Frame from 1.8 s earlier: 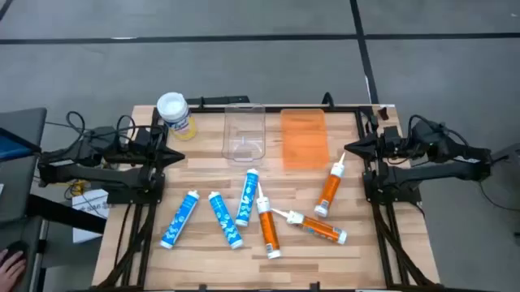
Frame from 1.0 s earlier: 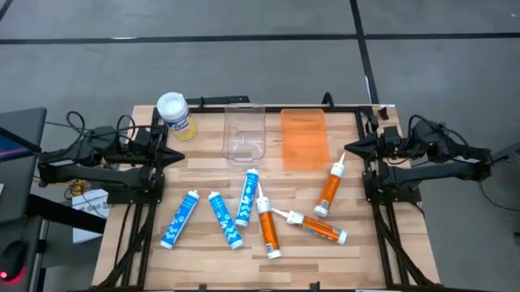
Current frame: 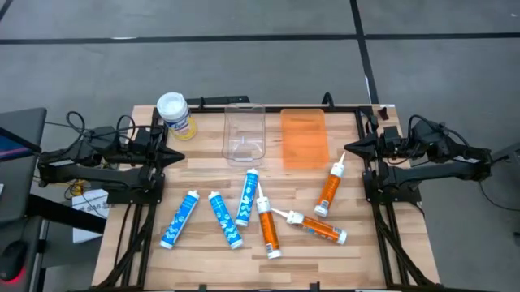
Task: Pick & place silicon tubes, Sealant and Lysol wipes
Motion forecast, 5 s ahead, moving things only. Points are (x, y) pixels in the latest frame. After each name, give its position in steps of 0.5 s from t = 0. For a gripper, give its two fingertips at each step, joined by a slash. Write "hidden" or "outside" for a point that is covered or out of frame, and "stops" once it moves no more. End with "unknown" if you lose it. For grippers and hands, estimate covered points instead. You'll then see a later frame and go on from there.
robot's left gripper: (185, 155)/(185, 155) (185, 155)/(185, 155) (185, 156)/(185, 156) (175, 155)/(175, 155) (196, 163)/(196, 163) stops
robot's right gripper: (343, 148)/(343, 148) (343, 148)/(343, 148) (343, 148)/(343, 148) (361, 154)/(361, 154) (343, 163)/(343, 163) (335, 172)/(335, 172) (332, 177)/(332, 177) (326, 179)/(326, 179) (326, 184)/(326, 184) (335, 188)/(338, 187) (332, 185)/(344, 184)

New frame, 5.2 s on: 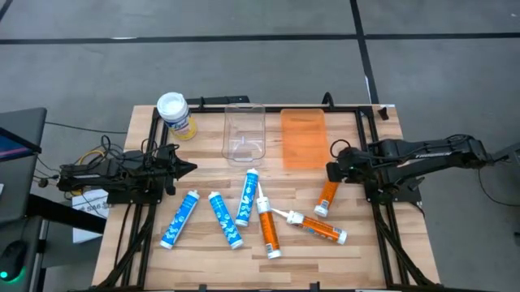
orange sealant tube: (330, 189) (330, 189) (331, 190) (335, 193) (343, 191) (332, 159) (321, 131) (316, 133) (316, 136) stops
robot's right gripper: (331, 181)/(344, 182) (328, 184)/(343, 186) (324, 189)/(339, 190) (326, 195)/(337, 196) (336, 193)/(347, 196) (324, 161)/(335, 163) (312, 129)/(322, 130) (310, 137)/(320, 136) (308, 141)/(319, 139) (310, 142)/(322, 140) (306, 162)/(315, 151)

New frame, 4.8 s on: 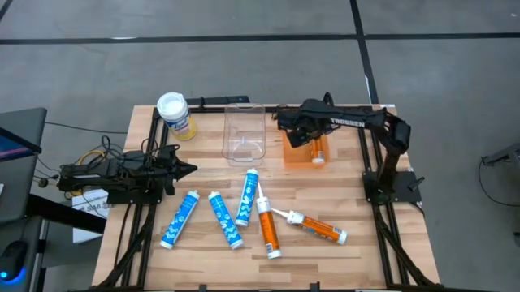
orange sealant tube: (314, 226) (314, 226) (314, 226) (314, 226) (314, 226) (314, 226) (311, 195) (307, 165) (303, 134) stops
robot's right gripper: (310, 140)/(322, 134) (310, 204)/(317, 191) (315, 226)/(321, 212) (306, 231)/(312, 216) (304, 229)/(311, 212) (300, 232)/(308, 216) (300, 224)/(306, 216) (290, 182)/(299, 177) (294, 127)/(303, 126) (294, 129)/(303, 128) (295, 122)/(304, 122)

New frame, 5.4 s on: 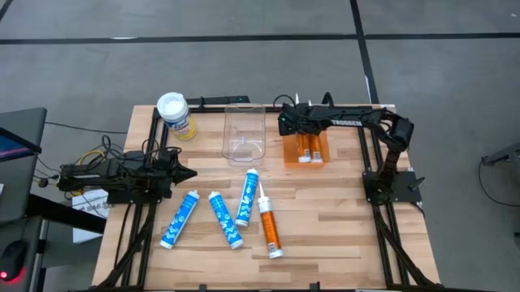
orange sealant tube: (270, 225) (270, 225) (270, 225) (270, 225) (270, 225) (270, 224) (269, 224) (273, 224) (280, 202) (284, 164) (288, 131)
robot's right gripper: (294, 127)/(304, 126) (292, 129)/(303, 127) (277, 150)/(287, 144) (280, 207)/(291, 199) (266, 214)/(282, 202) (262, 227)/(277, 216) (258, 232)/(272, 220) (268, 226)/(279, 219) (269, 210)/(278, 205) (284, 140)/(295, 137) (282, 128)/(291, 125)

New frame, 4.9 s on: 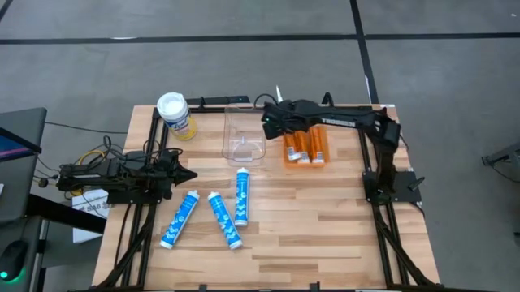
robot's left gripper: (198, 175)/(198, 175) (198, 175)/(198, 175) (198, 175)/(198, 175) (198, 175)/(198, 175) (198, 175)/(198, 175) (198, 175)/(198, 175) (198, 175)/(198, 175) (194, 181)/(194, 181) (204, 177)/(204, 177) (195, 184)/(195, 184) (184, 195)/(184, 195)
robot's right gripper: (281, 128)/(291, 125) (282, 130)/(292, 127) (281, 132)/(292, 128) (282, 135)/(294, 131) (282, 135)/(294, 131) (280, 136)/(296, 130) (273, 145)/(290, 136) (283, 164)/(301, 154) (286, 160)/(302, 145) (297, 171)/(308, 152) (310, 173)/(316, 153)

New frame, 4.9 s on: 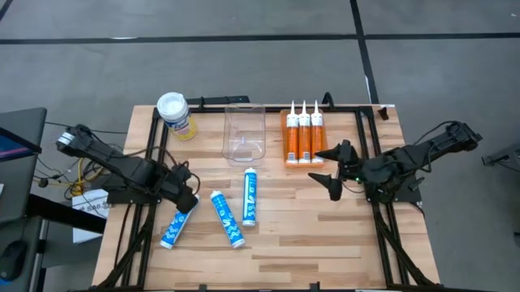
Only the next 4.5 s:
blue silicone tube: (180, 219) (180, 219) (180, 219) (180, 219) (180, 219) (180, 219) (180, 219) (181, 219) (187, 218) (193, 217)
robot's left gripper: (184, 193)/(184, 193) (183, 200)/(183, 200) (184, 203)/(184, 203) (182, 208)/(182, 208) (189, 212)/(189, 212) (183, 206)/(190, 212) (180, 211)/(189, 217) (183, 212)/(192, 219) (185, 213)/(193, 220) (195, 208)/(203, 214)
robot's right gripper: (308, 173)/(314, 154) (313, 170)/(318, 152) (313, 189)/(312, 168) (314, 195)/(310, 174) stops

